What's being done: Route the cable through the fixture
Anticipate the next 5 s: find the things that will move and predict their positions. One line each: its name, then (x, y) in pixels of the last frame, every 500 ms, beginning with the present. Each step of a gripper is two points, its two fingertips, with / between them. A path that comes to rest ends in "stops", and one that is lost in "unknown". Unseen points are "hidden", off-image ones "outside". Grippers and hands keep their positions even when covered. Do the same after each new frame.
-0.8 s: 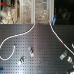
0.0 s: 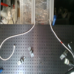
robot's right gripper: (73, 62)/(73, 62) (71, 61)/(71, 61) (69, 60)/(69, 59) (69, 56)/(69, 56) (68, 54)/(68, 53) (66, 53)/(66, 52) (66, 54)/(66, 54) (63, 51)/(63, 51) (62, 51)/(63, 51) (62, 50)/(63, 50) (61, 50)/(62, 49)

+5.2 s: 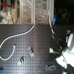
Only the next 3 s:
robot's right gripper: (60, 49)/(60, 49) (59, 49)/(60, 49) (60, 48)/(60, 48) (59, 47)/(59, 47) (58, 45)/(58, 44) (56, 45)/(57, 45) (56, 49)/(57, 48)

